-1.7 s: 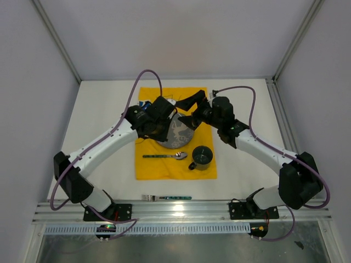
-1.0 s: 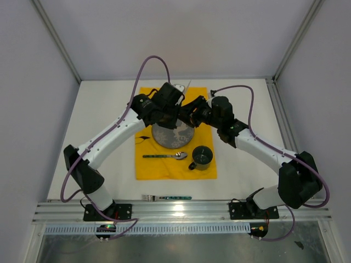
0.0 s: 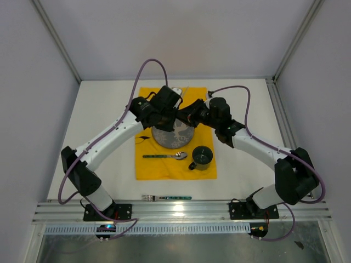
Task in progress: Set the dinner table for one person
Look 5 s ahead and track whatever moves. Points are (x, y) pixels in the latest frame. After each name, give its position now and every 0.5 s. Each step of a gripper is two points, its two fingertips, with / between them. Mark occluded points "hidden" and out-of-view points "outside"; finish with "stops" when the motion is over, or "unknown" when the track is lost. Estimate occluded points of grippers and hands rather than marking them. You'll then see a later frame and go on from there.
green-handled knife: (179, 108) (184, 108) (188, 113) (189, 117) (185, 121) hidden hidden hidden hidden hidden hidden
robot's left gripper: (170, 128)/(171, 128) (159, 122)/(173, 126) (158, 120)/(170, 125) (166, 134)/(173, 141) (155, 132)/(159, 138) (162, 123)/(168, 129) (170, 125)/(176, 131) (174, 132)/(175, 134) (173, 131)/(179, 138) (174, 134)/(174, 135) (173, 134)/(174, 135)
robot's right gripper: (174, 113)/(175, 115) (178, 114)/(179, 115) (182, 119)/(183, 120) (183, 121)/(183, 123) (181, 123)/(181, 125) (180, 125)/(181, 127) stops

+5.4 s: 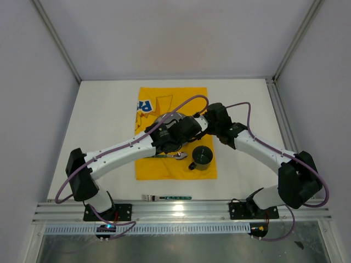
green-handled knife: hidden hidden hidden (170, 148) (166, 157) (161, 165) (162, 168) (166, 167) (171, 167) (173, 166) (174, 163)
robot's left gripper: (173, 134)/(174, 135) (172, 136)/(172, 137) (168, 141)/(168, 142) (152, 162)/(153, 163) (152, 169)/(153, 170) (153, 169)/(154, 169) (153, 175)/(154, 176) (159, 178)/(160, 179) (161, 177)/(162, 178) (162, 174)/(163, 175) (164, 171)/(165, 172)
robot's right gripper: (179, 127)/(180, 129) (177, 125)/(180, 135) (177, 125)/(181, 136) (180, 124)/(184, 135) (179, 126)/(183, 136) (179, 130)/(183, 139) (178, 131)/(183, 140) (178, 132)/(183, 140) (178, 134)/(183, 142) (178, 135)/(183, 143) (178, 137)/(184, 144)

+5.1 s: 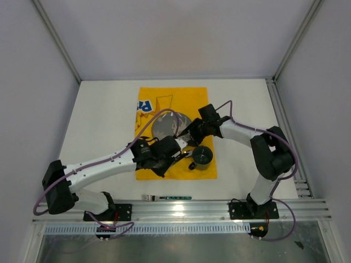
green-handled knife: (174, 163) (164, 159) (157, 161) (160, 166) (164, 171) (167, 176) (166, 176) (168, 173) (169, 169) (168, 166) (162, 159)
robot's left gripper: (163, 171)/(164, 171) (153, 167)/(154, 168) (146, 170)/(147, 170) (148, 174)/(149, 174) (152, 179)/(153, 180) (154, 183)/(155, 184) (156, 183)/(157, 184) (157, 183)/(158, 184) (158, 176)/(159, 177) (158, 176)/(159, 176) (148, 168)/(149, 169)

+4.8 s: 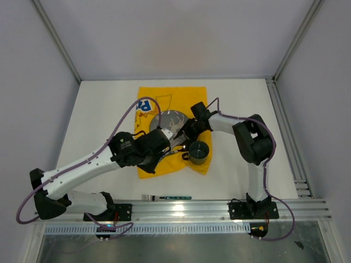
green-handled knife: (162, 159) hidden hidden hidden hidden hidden (144, 118) (138, 113) (134, 111) (132, 110) (135, 108)
robot's left gripper: (152, 167)/(154, 168) (143, 165)/(144, 166) (141, 168)/(142, 169) (143, 154)/(145, 154) (143, 143)/(144, 143) (140, 140)/(142, 140) (138, 137)/(139, 137) (132, 133)/(134, 133) (130, 131)/(131, 131) (128, 131)/(129, 131) (131, 130)/(133, 130)
robot's right gripper: (175, 139)/(181, 145) (175, 139)/(181, 144) (177, 123)/(188, 126) (187, 158)/(199, 156) (198, 164)/(213, 163) (191, 169)/(204, 166) (188, 173)/(201, 169) (187, 170)/(201, 167) (185, 169)/(199, 167) (189, 176)/(202, 172) (174, 182)/(183, 174)

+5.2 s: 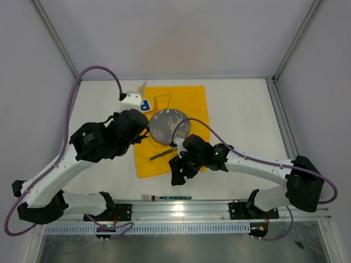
green-handled knife: (137, 107) (134, 100) (127, 98) (125, 95) (126, 92) (118, 85) (117, 85) (112, 86) (117, 88) (128, 94) (126, 94)
robot's left gripper: (133, 128)/(135, 128) (132, 123)/(133, 123) (126, 123)/(127, 123) (123, 119)/(125, 119) (124, 116)/(126, 116) (117, 111)/(119, 111) (117, 111)/(118, 111) (111, 112)/(112, 112) (116, 114)/(117, 114) (127, 118)/(128, 118) (125, 119)/(127, 119)
robot's right gripper: (172, 183)/(182, 175) (161, 176)/(170, 168) (149, 168)/(158, 160) (150, 175)/(159, 167) (143, 175)/(152, 167) (142, 178)/(151, 171) (137, 179)/(145, 172) (132, 178)/(140, 172) (138, 171)/(148, 163) (185, 131)/(203, 134) (196, 153)/(213, 156)

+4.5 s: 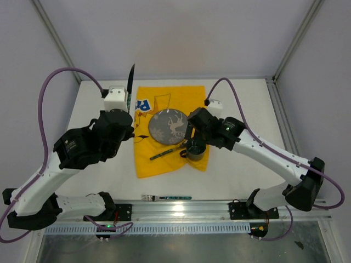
green-handled knife: (129, 94) (126, 94) (123, 94) (123, 95) (127, 97) (130, 99) (132, 99) (133, 99) (134, 98) (134, 99) hidden
dark green mug: (195, 150) (195, 150) (195, 150) (194, 150) (205, 146) (213, 141) (208, 146) (204, 151) (205, 154) stops
robot's left gripper: (127, 118)/(128, 118) (125, 119)/(126, 119) (121, 120)/(123, 120) (121, 120)/(123, 120) (126, 122)/(128, 122) (128, 123)/(129, 123) (130, 123)/(131, 123) (131, 122)/(132, 122) (131, 122)/(133, 122) (135, 126)/(137, 126) (152, 165)/(153, 166)
robot's right gripper: (188, 134)/(206, 137) (196, 152)/(212, 156) (199, 153)/(205, 154) (201, 153)/(202, 153) (221, 147)/(222, 147) (222, 145)/(223, 145) (214, 148)/(215, 148) (213, 153)/(214, 154) (215, 157)/(216, 157) (208, 154)/(222, 159) (202, 136)/(218, 138)

